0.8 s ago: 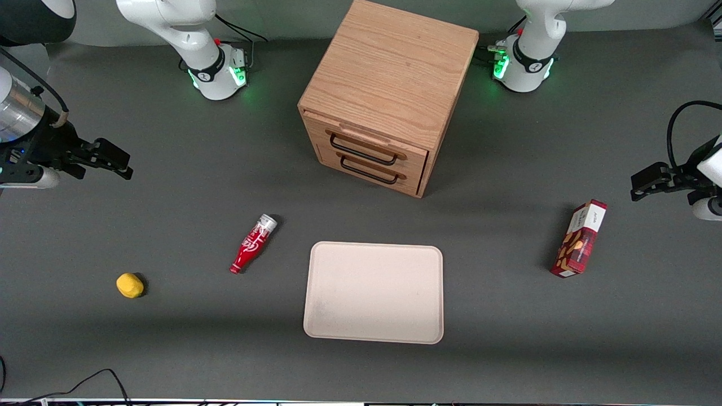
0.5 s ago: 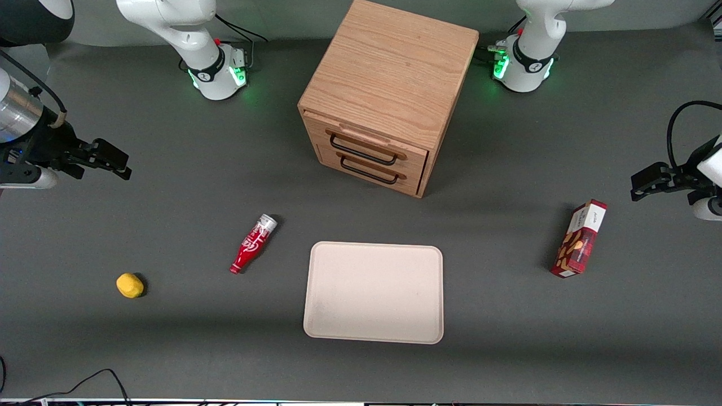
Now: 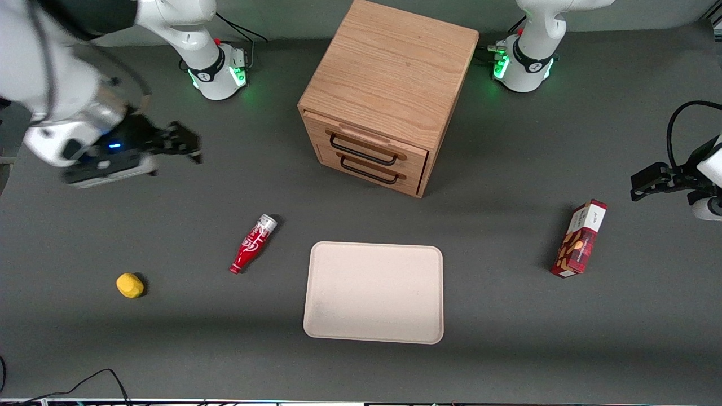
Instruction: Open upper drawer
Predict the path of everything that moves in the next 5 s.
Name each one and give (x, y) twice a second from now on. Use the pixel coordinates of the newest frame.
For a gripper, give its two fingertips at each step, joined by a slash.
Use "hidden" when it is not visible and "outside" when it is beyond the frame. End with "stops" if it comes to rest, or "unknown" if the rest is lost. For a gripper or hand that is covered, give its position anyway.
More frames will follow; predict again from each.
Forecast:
upper wooden drawer: (382, 100) (382, 100) (382, 100) (382, 101) (381, 104) (374, 122) (366, 145) (360, 161) (356, 171) (352, 180) (351, 184)
gripper: (157, 171)/(199, 160) (291, 164)/(321, 135) (336, 183)/(356, 151) (345, 184)/(362, 152) (348, 191)/(363, 159) (332, 211)/(346, 179) (319, 235)/(336, 202) (312, 254)/(330, 222) (306, 264)/(325, 232) (301, 274)/(321, 241) (299, 278)/(319, 246)

